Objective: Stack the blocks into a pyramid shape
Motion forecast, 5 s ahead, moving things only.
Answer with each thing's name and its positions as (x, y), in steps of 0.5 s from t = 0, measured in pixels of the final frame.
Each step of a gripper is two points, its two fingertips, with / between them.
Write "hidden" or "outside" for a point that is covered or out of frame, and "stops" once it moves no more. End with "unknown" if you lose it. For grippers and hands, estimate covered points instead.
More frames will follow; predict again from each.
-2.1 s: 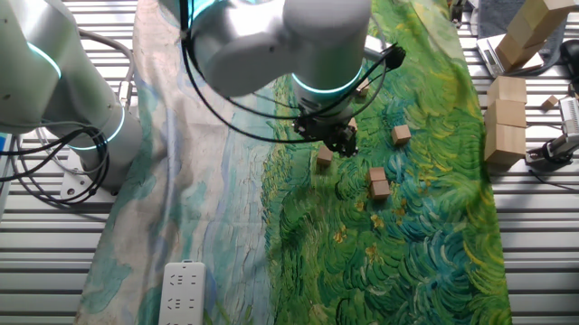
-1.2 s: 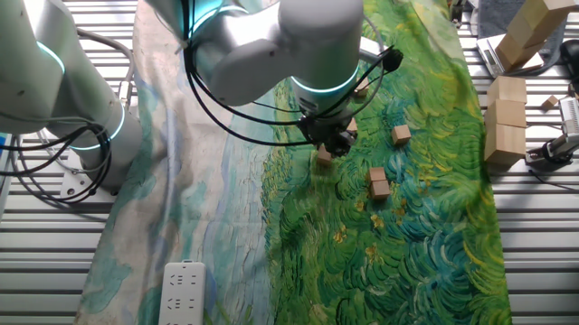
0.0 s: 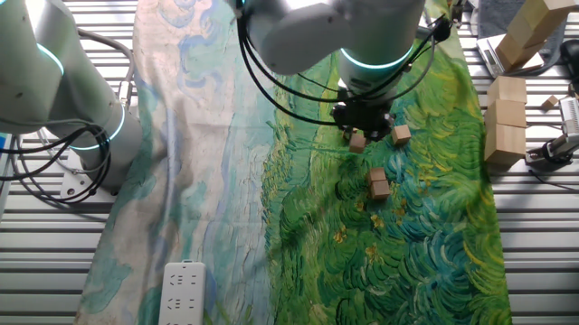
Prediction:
small wooden cube: (357, 143) (368, 149) (375, 153) (374, 156) stops
gripper: (354, 136)/(367, 140) (363, 143)/(377, 146) (369, 146)/(382, 149) (368, 149)/(381, 151) (366, 153)/(379, 156) stops

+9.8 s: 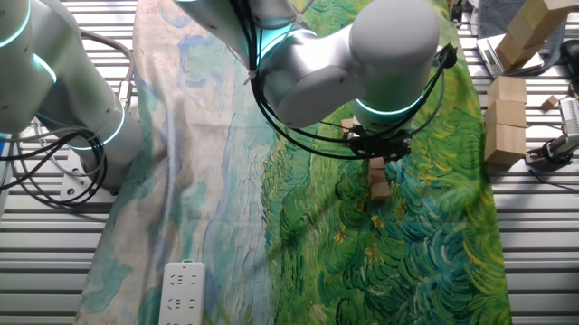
gripper: (370, 158)/(383, 159) (369, 159)/(382, 160) (364, 158)/(388, 161) (360, 148)/(392, 153) (354, 135)/(390, 143) (351, 127)/(379, 135) (352, 127)/(378, 135) (361, 133)/(368, 135) stops

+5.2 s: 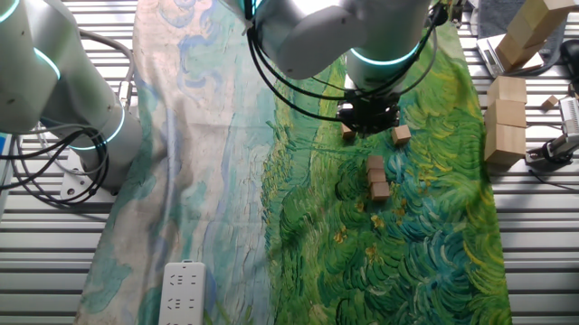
gripper: (364, 134)/(364, 134) (363, 134)/(363, 134) (346, 116)/(346, 116) (337, 119)/(342, 119) (330, 120)/(356, 120) (335, 124)/(371, 122) (335, 125)/(370, 123) (340, 126)/(362, 125) stops

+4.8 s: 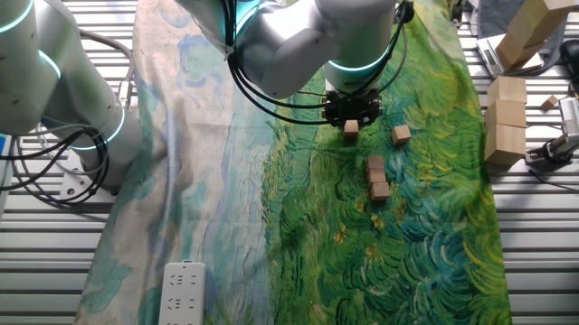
small wooden cube: (351, 128) (351, 128) (354, 127) (357, 126) (361, 129) (363, 145) (367, 157) (377, 163) (378, 168) stops
gripper: (342, 127)/(360, 126) (342, 127)/(360, 126) (342, 127)/(360, 126) (349, 123)/(362, 123) (354, 128)/(368, 129) (354, 143)/(368, 144) (362, 159)/(376, 159) (371, 162)/(385, 162) (370, 167)/(384, 167) stops

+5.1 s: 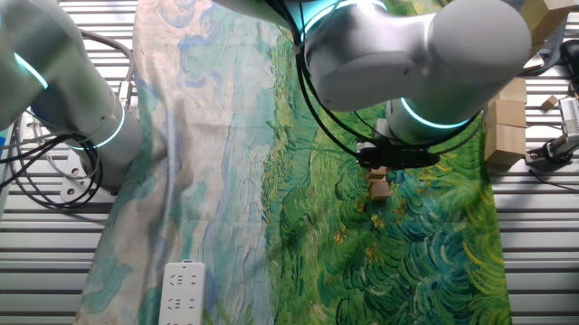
small wooden cube: (379, 169) (384, 175) (393, 183) (390, 181) (387, 179) (384, 177) stops
gripper: (370, 167)/(383, 168) (373, 170)/(387, 172) (386, 183)/(400, 185) (384, 174)/(398, 176) (379, 172)/(393, 173) (376, 173)/(390, 174) stops

